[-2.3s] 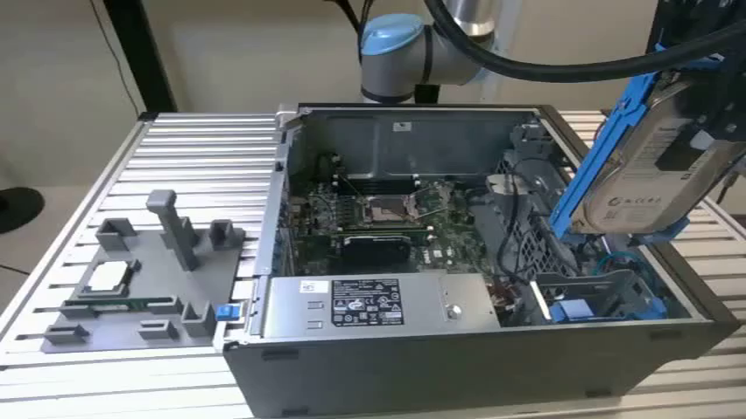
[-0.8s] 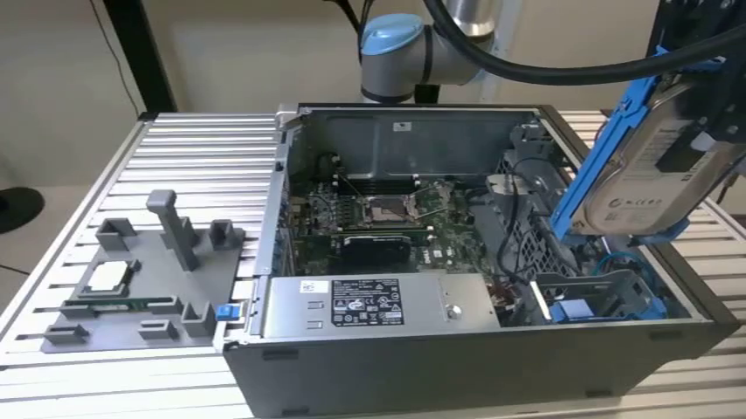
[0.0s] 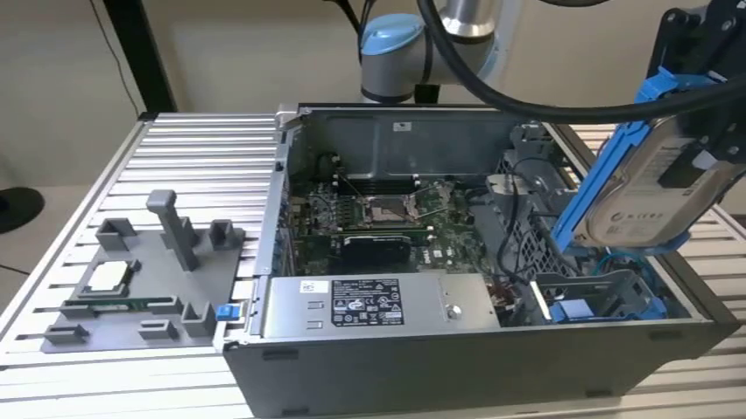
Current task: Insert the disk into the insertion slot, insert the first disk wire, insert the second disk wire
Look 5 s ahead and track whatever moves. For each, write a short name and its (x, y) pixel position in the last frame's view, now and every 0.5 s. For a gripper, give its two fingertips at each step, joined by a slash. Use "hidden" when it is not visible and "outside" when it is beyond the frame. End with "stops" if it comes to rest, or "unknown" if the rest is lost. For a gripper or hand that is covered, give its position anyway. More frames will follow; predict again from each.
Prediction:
hard disk in blue caddy: (659, 171) (657, 182) (656, 192) (655, 203) (652, 213) (649, 220) (649, 221) (646, 226) (643, 231) (640, 234) (637, 237)
gripper: (659, 174)/(659, 174) (660, 184)/(660, 184) (659, 196)/(659, 196) (656, 207)/(656, 207) (651, 215)/(651, 215) (648, 221)/(648, 221) (649, 223)/(649, 223) (647, 226)/(647, 226) (643, 233)/(643, 233) (638, 235)/(638, 235) (634, 237)/(634, 237)

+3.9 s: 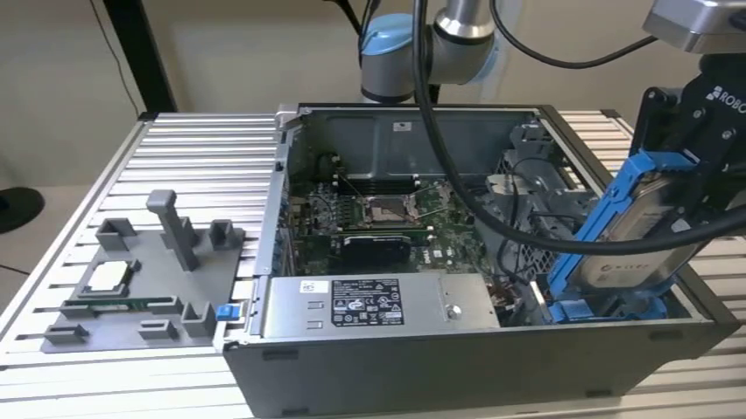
hard disk in blue caddy: (643, 230) (641, 233) (638, 236) (635, 239) (631, 244) (627, 249) (623, 254) (620, 259) (615, 264) stops
gripper: (643, 231)/(643, 231) (639, 235)/(639, 235) (635, 236)/(635, 236) (631, 238)/(631, 238) (628, 239)/(628, 239) (624, 243)/(624, 243) (619, 249)/(619, 249) (614, 255)/(614, 255) (609, 261)/(609, 261) stops

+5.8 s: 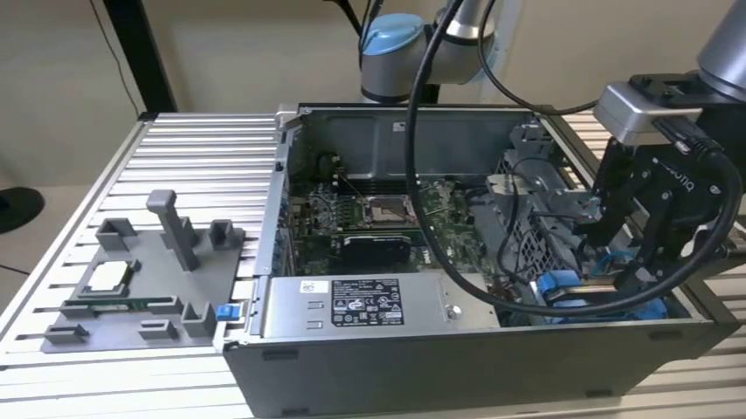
gripper: (592, 222)/(641, 294) (601, 207)/(655, 280) (601, 194)/(655, 264) (590, 185)/(641, 252) (578, 188)/(625, 253) (573, 183)/(618, 246) (573, 184)/(618, 247) (571, 187)/(615, 249) stops

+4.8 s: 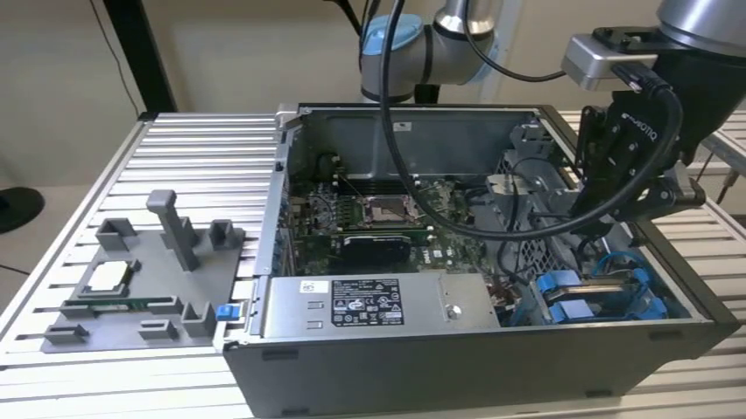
black disk wire: (572, 222) (572, 222) (572, 222) (573, 225) (575, 230) (577, 234) (580, 238) (582, 241) stops
gripper: (569, 184)/(612, 247) (568, 184)/(610, 246) (573, 201)/(597, 237) (581, 224)/(581, 224) (588, 237)/(588, 237) (598, 251)/(598, 251) (607, 254)/(607, 254) (614, 254)/(614, 254) stops

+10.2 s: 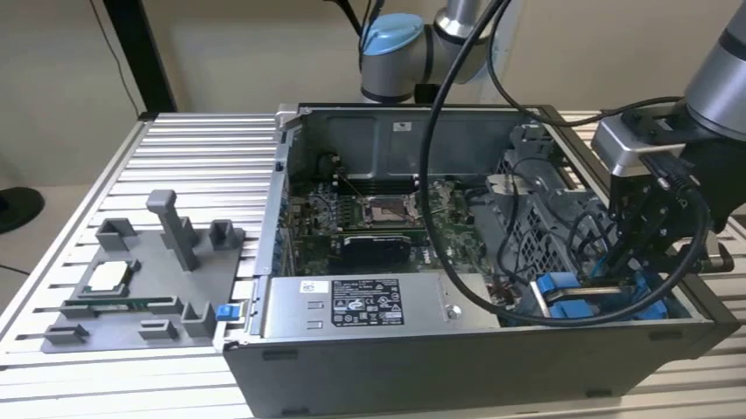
gripper: (617, 266)/(617, 266) (613, 270)/(613, 270) (611, 273)/(611, 273) (609, 275)/(609, 275) (594, 231)/(633, 300) (595, 227)/(634, 296) (595, 226)/(634, 295) (596, 226)/(634, 295) (602, 240)/(625, 280) (609, 262)/(609, 262) (612, 265)/(612, 265)

